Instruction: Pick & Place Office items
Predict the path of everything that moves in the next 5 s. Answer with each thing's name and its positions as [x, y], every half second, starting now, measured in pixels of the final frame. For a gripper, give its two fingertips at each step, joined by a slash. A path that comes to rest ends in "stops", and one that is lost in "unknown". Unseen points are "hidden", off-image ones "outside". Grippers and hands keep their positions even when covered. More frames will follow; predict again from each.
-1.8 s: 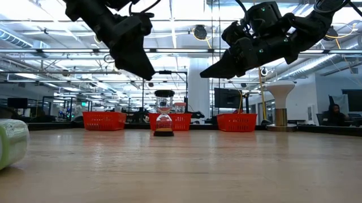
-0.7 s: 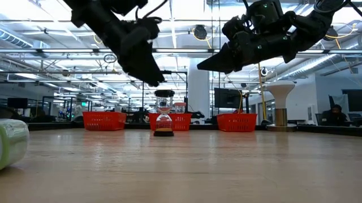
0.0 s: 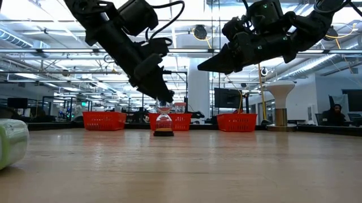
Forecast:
hourglass with black caps: [164, 113] [164, 92] [164, 79] [169, 99] [169, 104] [170, 110] [170, 110] [169, 110] [168, 112] stops
robot's left gripper: [166, 102]/[171, 101] [165, 76]/[170, 73] [167, 69]/[172, 67] [169, 91]/[174, 91] [169, 102]/[174, 102] [169, 104]/[174, 105] [168, 105]/[174, 105] [167, 104]/[173, 104] [167, 104]/[174, 104] [165, 95]/[172, 96] [170, 79]/[173, 78]

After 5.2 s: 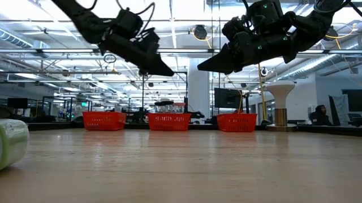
robot's left gripper: [173, 76]/[174, 75] [168, 66]/[168, 65] [166, 59]/[166, 59] stops
robot's right gripper: [198, 66]/[198, 67] [198, 67]/[198, 67] [205, 72]/[205, 72] [223, 79]/[223, 79] [229, 69]/[229, 69] [256, 81]/[256, 81] [296, 87]/[296, 89] [321, 73]/[313, 80] outside/[358, 87] outside outside

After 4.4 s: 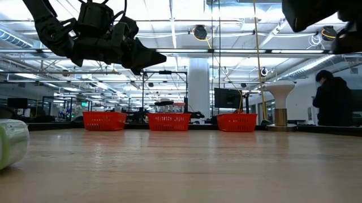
flat white box: hidden hidden hidden hidden hidden hidden [202, 122] [200, 131] [195, 133] stops
robot's left gripper: [166, 59]/[166, 58] [166, 59]/[166, 58] [166, 59]/[166, 58] [166, 59]/[166, 58] [166, 59]/[166, 58] [166, 59]/[166, 58] [166, 59]/[166, 58] [166, 59]/[166, 58] [166, 59]/[166, 58] [168, 54]/[168, 54] [174, 71]/[174, 71]
robot's right gripper: outside outside outside outside outside [304, 114]/[304, 114] [194, 121]/[192, 119] [186, 131]/[182, 125] [201, 106]/[198, 102] [223, 82]/[223, 82] [235, 73]/[235, 73]

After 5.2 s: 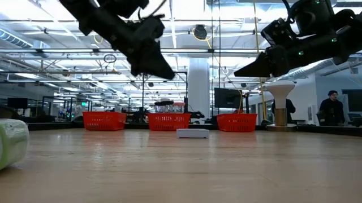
flat white box: [193, 134] [193, 134] [186, 130] [179, 127] [122, 96] [105, 114] hidden hidden hidden hidden hidden
robot's left gripper: [172, 78]/[173, 76] [188, 108]/[192, 104] [194, 130]/[199, 132] [181, 127]/[183, 128] [123, 97]/[130, 97] [107, 112]/[114, 111] [105, 113]/[115, 113] [139, 77]/[140, 75] [142, 68]/[142, 67] [169, 63]/[169, 62] [177, 65]/[177, 65]
robot's right gripper: [235, 73]/[235, 73] [235, 74]/[235, 74] [235, 74]/[235, 74] [235, 74]/[235, 74] [235, 75]/[235, 75] [235, 74]/[235, 74] [235, 74]/[235, 74] [236, 81]/[236, 81] [293, 96]/[293, 96] outside outside

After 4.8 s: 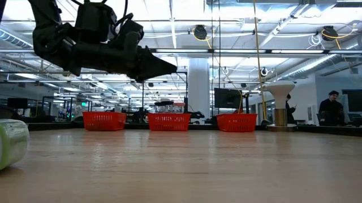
small purple container: hidden hidden hidden hidden [243, 117] [224, 122] [223, 126] [222, 129] [222, 129] [223, 129] [226, 113]
robot's left gripper: [177, 68]/[177, 68] [177, 65]/[177, 65] [177, 65]/[177, 65] [177, 65]/[177, 64] [177, 67]/[177, 66] [176, 73]/[176, 73] [176, 73]/[176, 73] [169, 69]/[169, 69] [162, 77]/[162, 77] stops
robot's right gripper: outside outside outside [337, 83]/[333, 84] [234, 110]/[236, 110] [219, 126]/[221, 126] [221, 132]/[223, 131] [228, 108]/[234, 112] [223, 113]/[233, 114] [220, 128]/[228, 126] [221, 121]/[224, 120]

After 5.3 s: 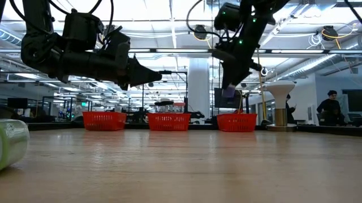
small purple container: [229, 91] [233, 105] [232, 114] [232, 119] hidden hidden hidden hidden hidden hidden hidden
robot's left gripper: [162, 77]/[162, 77] [162, 76]/[162, 76] [162, 77]/[162, 76] [162, 77]/[162, 77] [162, 77]/[162, 76] [162, 74]/[162, 74] [156, 76]/[156, 76] [111, 61]/[111, 60] outside outside outside
robot's right gripper: [224, 89]/[229, 89] [228, 102]/[234, 103] [227, 117]/[233, 117] [226, 120]/[233, 119] [223, 111]/[231, 110] [222, 91]/[223, 91] [232, 86]/[232, 86] [233, 80]/[233, 80] [233, 77]/[233, 77] [232, 74]/[232, 74] [232, 74]/[232, 74]

